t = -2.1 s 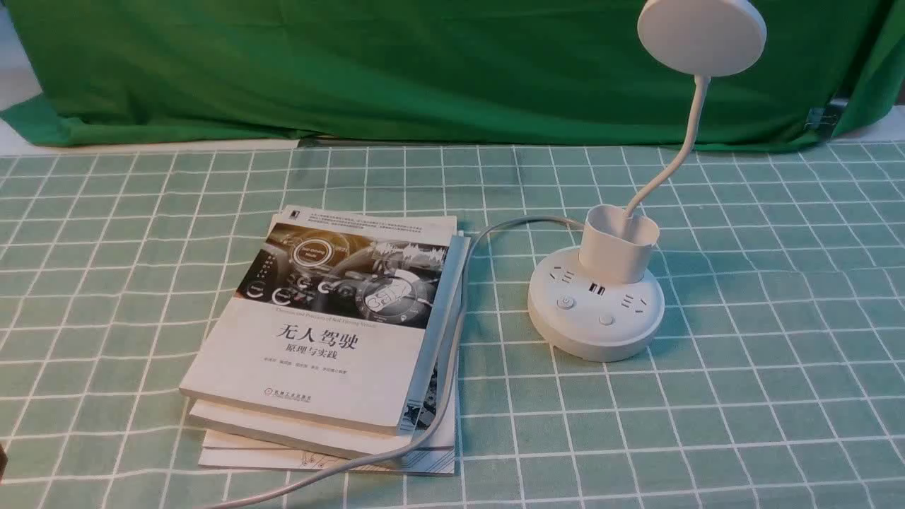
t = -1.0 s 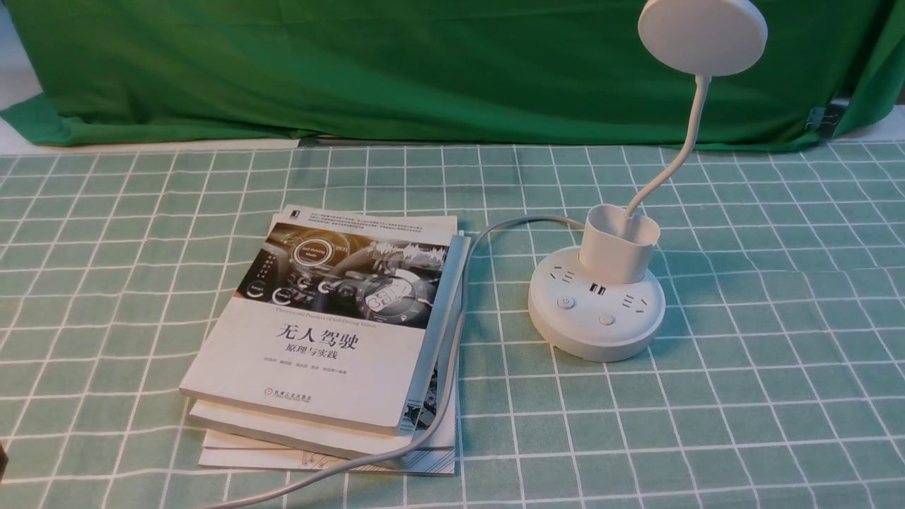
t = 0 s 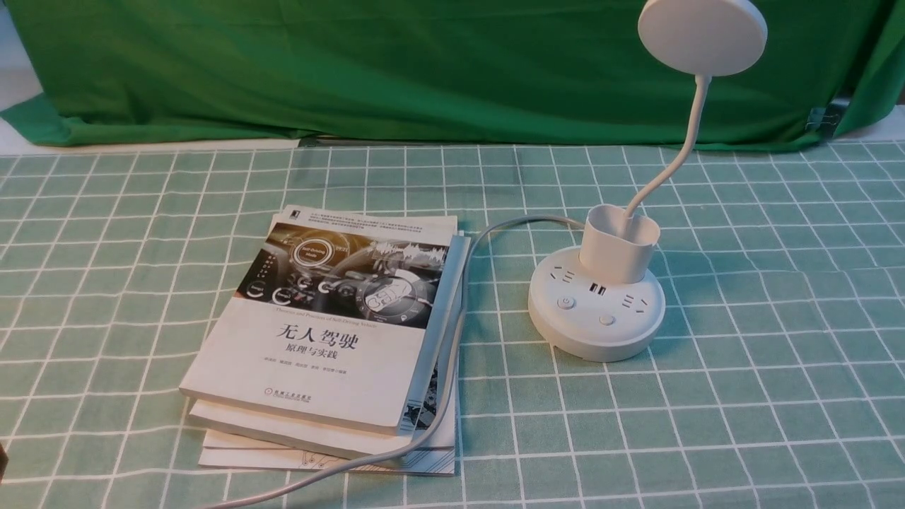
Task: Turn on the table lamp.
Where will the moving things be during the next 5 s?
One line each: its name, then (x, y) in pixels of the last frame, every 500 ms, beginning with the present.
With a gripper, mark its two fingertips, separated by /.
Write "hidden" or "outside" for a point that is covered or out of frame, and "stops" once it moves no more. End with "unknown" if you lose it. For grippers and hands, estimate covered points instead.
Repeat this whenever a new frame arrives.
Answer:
robot's right gripper: outside outside outside (800, 266)/(803, 265) (665, 303)/(668, 302) (633, 309)/(635, 308) (614, 307)/(616, 306) (611, 312)/(613, 311) (608, 305)/(610, 304) (608, 305)/(611, 304) (610, 312)/(613, 311)

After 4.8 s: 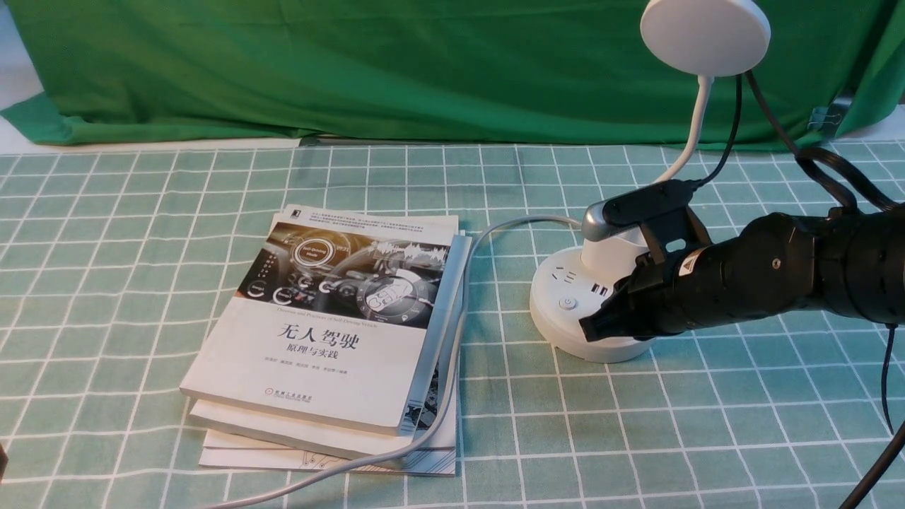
robot's right gripper: (610, 310)/(613, 309) (610, 315)/(612, 313) (604, 325)/(607, 324) (638, 274)/(641, 273) (832, 289)/(839, 285) outside outside outside outside stops

